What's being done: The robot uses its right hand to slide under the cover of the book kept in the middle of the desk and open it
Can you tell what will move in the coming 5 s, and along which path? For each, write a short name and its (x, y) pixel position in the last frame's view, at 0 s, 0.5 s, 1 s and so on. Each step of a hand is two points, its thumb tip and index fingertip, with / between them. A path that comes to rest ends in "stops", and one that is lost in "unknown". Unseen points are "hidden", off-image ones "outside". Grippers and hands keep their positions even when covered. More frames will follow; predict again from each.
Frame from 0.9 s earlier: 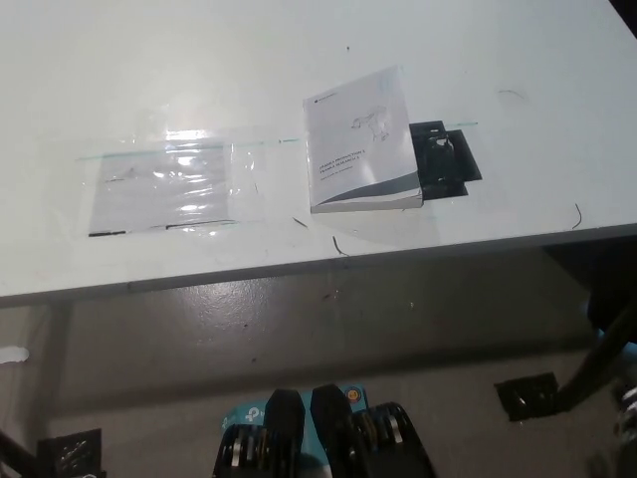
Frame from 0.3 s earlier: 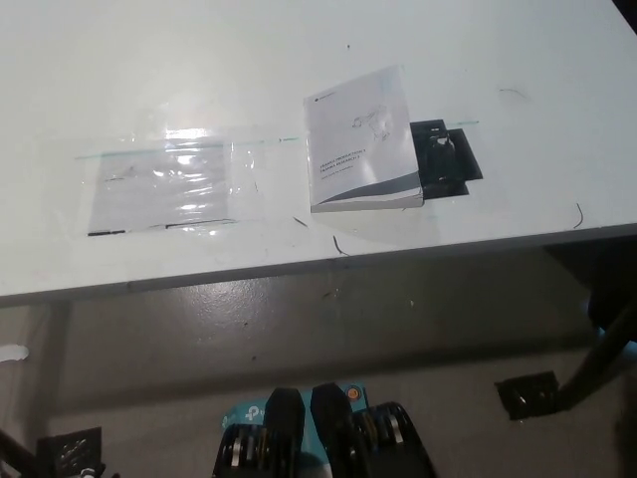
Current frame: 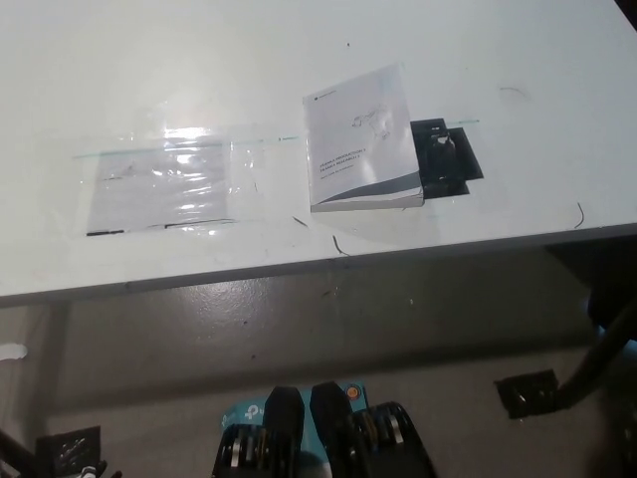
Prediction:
right black robot hand: outside (546, 59)/(604, 57) (471, 80)/(521, 81) (427, 112)/(470, 114) (411, 121)/(456, 118) (448, 79)/(501, 70) (424, 106)/(472, 102) (413, 126)/(459, 122) (401, 138)/(445, 135) (390, 145)/(434, 142) (334, 133)/(401, 136)
left black robot hand: (105, 463)/(119, 473) (108, 457)/(123, 467) (108, 455)/(122, 465) (112, 454)/(126, 464) (116, 455)/(130, 465) (118, 460)/(132, 471) (122, 459)/(136, 469) (122, 460)/(135, 471) stops

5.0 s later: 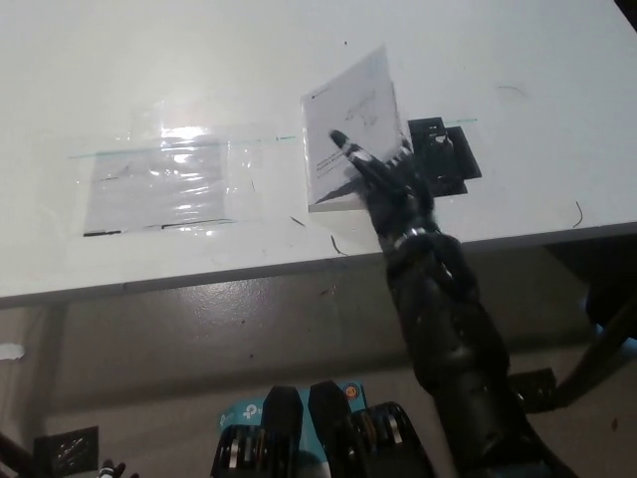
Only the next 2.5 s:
white paperback book: (358, 138) (317, 140) (316, 149) (315, 146) (316, 142) (317, 141)
right black robot hand: (334, 133)/(401, 136) (262, 170)/(316, 122) (267, 202)/(300, 126) (272, 202)/(310, 126) (343, 170)/(395, 118) (414, 147)/(470, 111)
left black robot hand: (122, 465)/(136, 475) (129, 456)/(141, 467) (124, 448)/(138, 459) (124, 448)/(137, 460) (126, 454)/(139, 464) (126, 456)/(141, 466)

